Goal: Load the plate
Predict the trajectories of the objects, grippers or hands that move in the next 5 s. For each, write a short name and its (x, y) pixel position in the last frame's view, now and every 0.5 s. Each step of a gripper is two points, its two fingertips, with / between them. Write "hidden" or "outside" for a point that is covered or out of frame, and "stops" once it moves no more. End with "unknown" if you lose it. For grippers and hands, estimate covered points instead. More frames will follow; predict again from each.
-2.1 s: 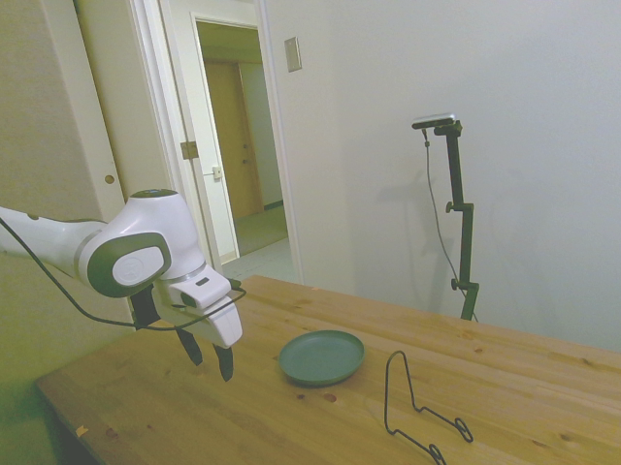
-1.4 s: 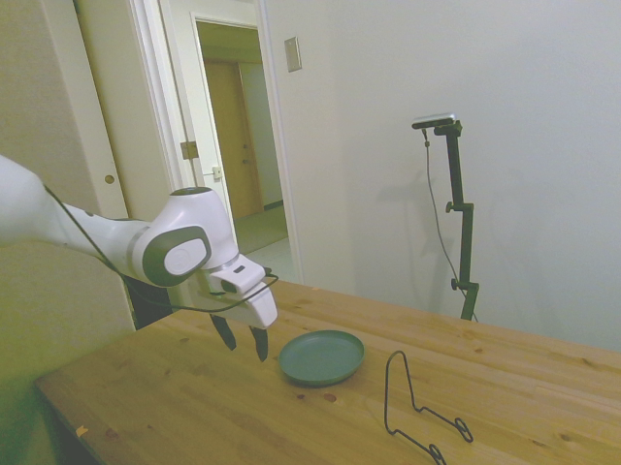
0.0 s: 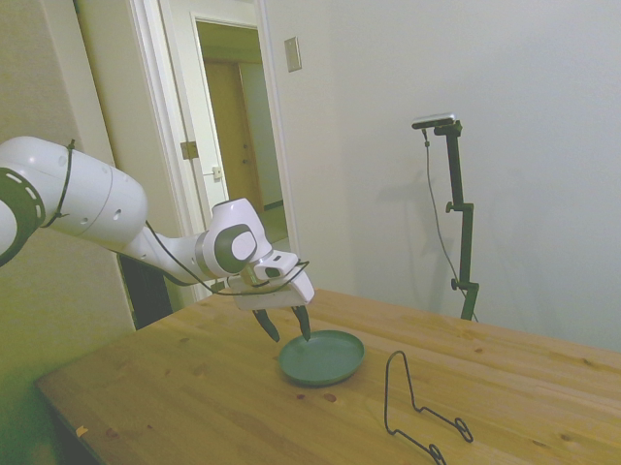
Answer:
green plate: (321, 357) (321, 357) (321, 357) (321, 357) (321, 357) (321, 357) (325, 359) (331, 360) (337, 362) (339, 353) (336, 326)
gripper: (307, 336)/(279, 337) (307, 331)/(281, 337) (305, 331)/(279, 338) (305, 339)/(280, 346) (308, 343)/(282, 349) (312, 345)/(287, 350) (314, 348)/(289, 353) (307, 352)/(295, 354) (303, 353)/(301, 353) (305, 344)/(305, 344) (303, 307)/(303, 307)

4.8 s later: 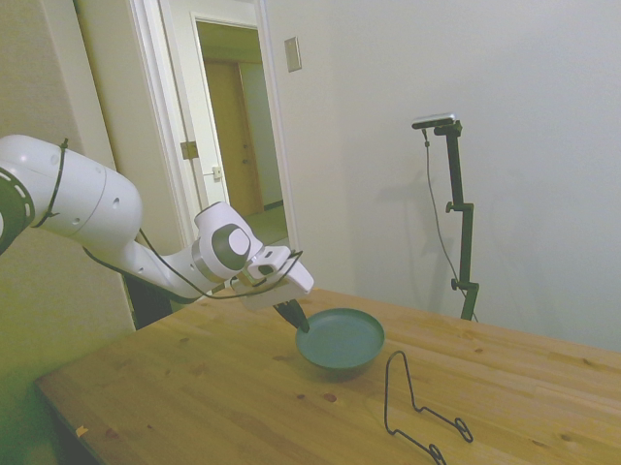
green plate: (340, 338) (332, 308) (324, 277) (327, 272) (333, 272) (339, 273) (368, 285) (397, 297) (419, 308) (419, 317) (421, 326)
gripper: (305, 325)/(305, 325) (301, 280)/(301, 280) (293, 266)/(293, 266) (280, 251)/(280, 251) (272, 254)/(272, 254) (300, 250)/(300, 250) (321, 251)/(321, 251) (342, 260)/(342, 260) (372, 268)/(372, 268) (381, 278)/(381, 278) (378, 281)/(378, 281)

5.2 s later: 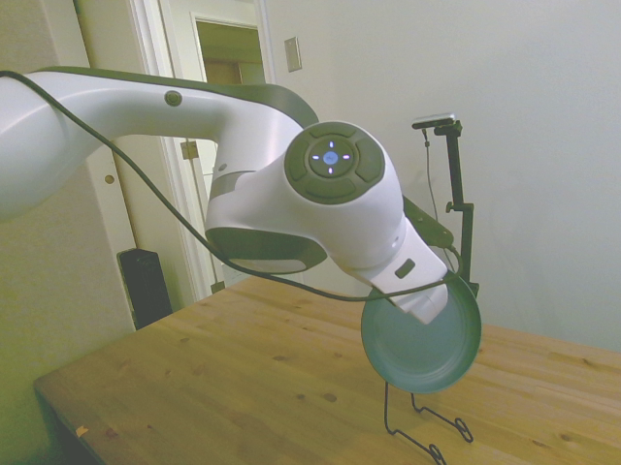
green plate: (421, 329) (417, 335) (420, 348) (422, 360) (426, 374) (425, 378) (426, 386) (426, 388) (423, 385) (418, 382) (417, 386)
gripper: (383, 281)/(383, 281) (384, 287)/(384, 287) (391, 293)/(391, 293) (392, 301)/(392, 301) (398, 315)/(398, 315) (396, 318)/(396, 318) (399, 326)/(399, 326) (399, 328)/(399, 328) (397, 326)/(397, 326) (393, 325)/(393, 325) (392, 327)/(392, 327)

